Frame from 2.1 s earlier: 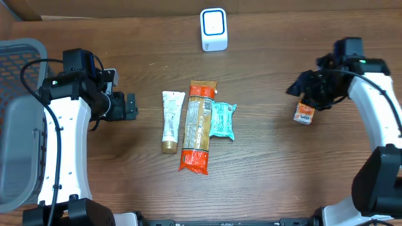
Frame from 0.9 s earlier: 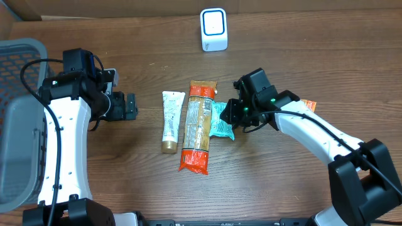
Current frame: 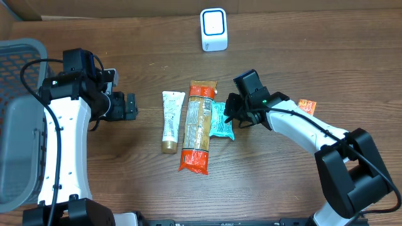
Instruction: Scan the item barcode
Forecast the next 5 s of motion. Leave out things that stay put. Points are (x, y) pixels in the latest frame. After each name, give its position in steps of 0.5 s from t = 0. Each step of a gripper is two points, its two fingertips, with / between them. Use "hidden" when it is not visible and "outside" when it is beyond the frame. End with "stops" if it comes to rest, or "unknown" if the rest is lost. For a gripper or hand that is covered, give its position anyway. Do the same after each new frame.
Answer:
teal wipes packet: (222, 120) (220, 122) (221, 120) (222, 118) (225, 114) (229, 110) (231, 109) (231, 109) (229, 109) (221, 111) (230, 103)
spaghetti pack with red ends: (199, 127) (197, 127) (197, 127) (196, 127) (196, 127) (196, 127) (196, 127) (196, 127) (195, 127) (190, 127) (190, 127)
robot's right gripper: (230, 110)/(230, 110) (225, 116)/(229, 117) (234, 102)/(243, 104) (215, 113)/(224, 114) (201, 134)/(211, 134) (222, 131)/(230, 132) (253, 109)/(264, 113) (244, 95)/(260, 96) (232, 105)/(243, 107) (228, 113)/(229, 113) (239, 99)/(239, 100)

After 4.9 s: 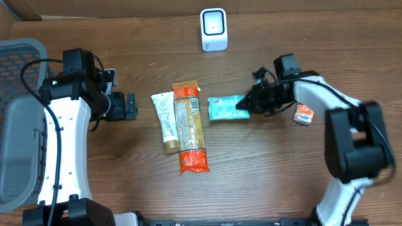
teal wipes packet: (229, 108) (236, 85) (246, 88) (237, 54) (227, 21) (221, 10) (217, 15) (218, 16) (226, 16) (256, 29) (300, 69)
robot's right gripper: (238, 107)/(239, 107) (249, 85)/(249, 85) (260, 90)/(260, 90) (243, 28)/(244, 28) (227, 9)/(227, 9) (220, 17)/(220, 16) (220, 14)/(220, 14) (221, 13)/(221, 13) (228, 9)/(228, 9) (278, 35)/(279, 35) (313, 74)/(313, 74)

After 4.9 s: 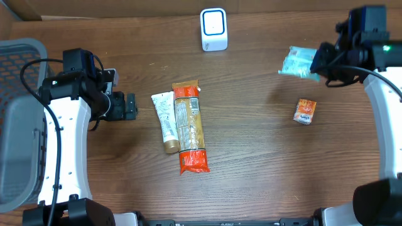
teal wipes packet: (301, 63) (295, 92) (291, 96) (286, 94) stops
spaghetti pack with red ends: (190, 127) (190, 127) (190, 127) (190, 127) (190, 127) (190, 127) (190, 127) (190, 127) (187, 128) (193, 128) (212, 125)
robot's right gripper: (314, 67)/(315, 67) (307, 94)/(307, 94) (311, 100)/(320, 104) (292, 80)/(308, 85) (224, 103)/(240, 102) (182, 140)/(197, 135) (174, 148)/(187, 145) (205, 118)/(219, 117) (197, 131)/(205, 131) (192, 135)/(192, 135) (219, 128)/(219, 128)

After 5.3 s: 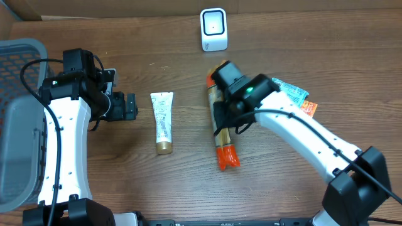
spaghetti pack with red ends: (222, 116) (214, 130) (211, 132) (210, 132) (210, 132) (210, 132) (210, 131) (208, 115) (215, 96) (227, 79) (231, 41)
robot's right gripper: (225, 122)/(225, 122) (213, 138)/(216, 137) (200, 147)/(211, 142) (201, 149)/(214, 143) (205, 141)/(225, 131) (206, 158)/(227, 148) (216, 153)/(220, 152) (216, 141)/(219, 139) (224, 112)/(226, 111) (224, 108)/(226, 108) (231, 66)/(235, 65)

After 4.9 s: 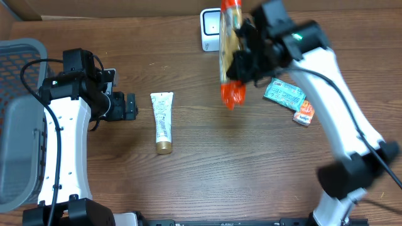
teal wipes packet: (286, 94) (286, 94) (286, 94) (286, 94) (286, 94) (286, 94) (286, 94) (286, 94) (295, 96) (317, 102) (324, 103)
spaghetti pack with red ends: (232, 48) (228, 10) (234, 17) (233, 20) (232, 23) (233, 24) (215, 39) (283, 33) (288, 66) (308, 82) (309, 82)
small orange packet: (305, 113) hidden (305, 113) (305, 113) (305, 113) (305, 113) (305, 113) (305, 113) (309, 115) (325, 123) (331, 127)
robot's right gripper: (230, 73)/(234, 72) (241, 38)/(244, 36) (249, 31)/(251, 29) (249, 39)/(251, 37) (251, 39)/(253, 36) (251, 42)/(252, 40) (240, 67)/(243, 64) (273, 56)/(277, 58) (266, 96)/(269, 98) (293, 92)/(303, 104) (298, 96)/(314, 106)

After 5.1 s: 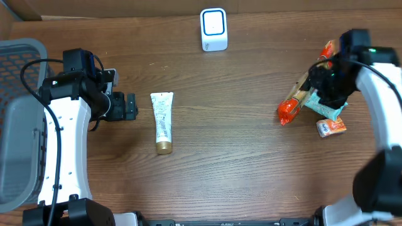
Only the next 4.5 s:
white tube with gold cap: (163, 122) (163, 122) (163, 122) (164, 123) (177, 120) (197, 113) (203, 109) stops
robot's right gripper: (302, 89)/(319, 101) (252, 80)/(273, 84) (170, 100)/(195, 92) (155, 126)/(173, 118) (179, 134)/(195, 127) (205, 127)/(220, 120) (196, 127)/(216, 124) (193, 114)/(213, 108) (190, 85)/(210, 81) (216, 87)/(231, 87)

